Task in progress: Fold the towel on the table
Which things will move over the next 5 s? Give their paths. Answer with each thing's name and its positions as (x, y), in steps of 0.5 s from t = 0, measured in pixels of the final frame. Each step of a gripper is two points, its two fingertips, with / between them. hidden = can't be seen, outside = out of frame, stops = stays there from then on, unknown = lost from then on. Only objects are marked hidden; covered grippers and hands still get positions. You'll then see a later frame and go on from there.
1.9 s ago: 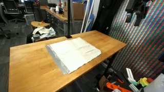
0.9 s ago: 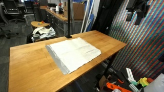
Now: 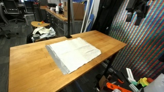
gripper: (136, 25)/(128, 22) (125, 33)/(117, 31) (106, 40)/(98, 38) (100, 44)/(93, 41) (101, 46)/(94, 44) (100, 47)/(93, 45) (100, 49)/(93, 47) (100, 51)/(94, 49) (100, 52)/(93, 50) (98, 52)/(94, 51) (95, 53)/(95, 52)

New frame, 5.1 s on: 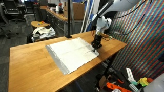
white towel with gray edge: (73, 54) (73, 54) (72, 54) (70, 54) (69, 54) (69, 55) (68, 55) stops
gripper: (95, 52)/(95, 52) (94, 48)/(93, 48) (91, 47)/(90, 47) (85, 50)/(84, 50) (83, 52)/(82, 52) (82, 54)/(80, 54) (81, 55)/(79, 55) (78, 56)/(77, 57) (76, 58)/(75, 58) (75, 59)/(74, 59) (74, 60)/(73, 61)

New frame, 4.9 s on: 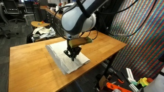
gripper: (74, 60)/(73, 61) (74, 62)/(72, 62) (73, 62)/(71, 63) (72, 61)/(71, 62) (71, 58)/(70, 59) (71, 58)/(69, 59) (73, 62)/(72, 63) (77, 66)/(75, 66) (79, 65)/(77, 65) (79, 64)/(78, 65) (77, 64)/(76, 65)

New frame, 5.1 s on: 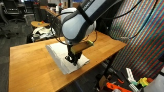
gripper: (76, 64)/(75, 65) (74, 67)/(72, 68) (72, 69)/(69, 72) (72, 53)/(62, 56) (75, 44)/(65, 45) (78, 43)/(70, 42) (84, 42)/(76, 41) (84, 44)/(77, 42) (83, 46)/(76, 43) (81, 46)/(77, 45) (79, 46)/(78, 46)

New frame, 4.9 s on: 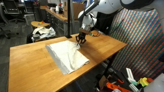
gripper: (79, 46)/(78, 46) (78, 46)/(77, 45) (76, 43)/(75, 42) (74, 41)/(73, 41) (72, 41)/(71, 41) (72, 42)/(71, 41) (74, 43)/(73, 43) (77, 44)/(76, 44) (80, 46)/(76, 44) (79, 47)/(76, 46) (77, 47)/(77, 47)

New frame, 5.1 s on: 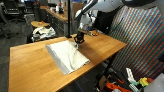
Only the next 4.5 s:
gripper: (77, 47)/(77, 47) (76, 43)/(75, 43) (72, 43)/(72, 43) (67, 44)/(67, 44) (64, 44)/(64, 44) (61, 46)/(61, 45) (60, 48)/(60, 47) (58, 48)/(58, 47) (55, 45)/(55, 45) (54, 44)/(54, 44)

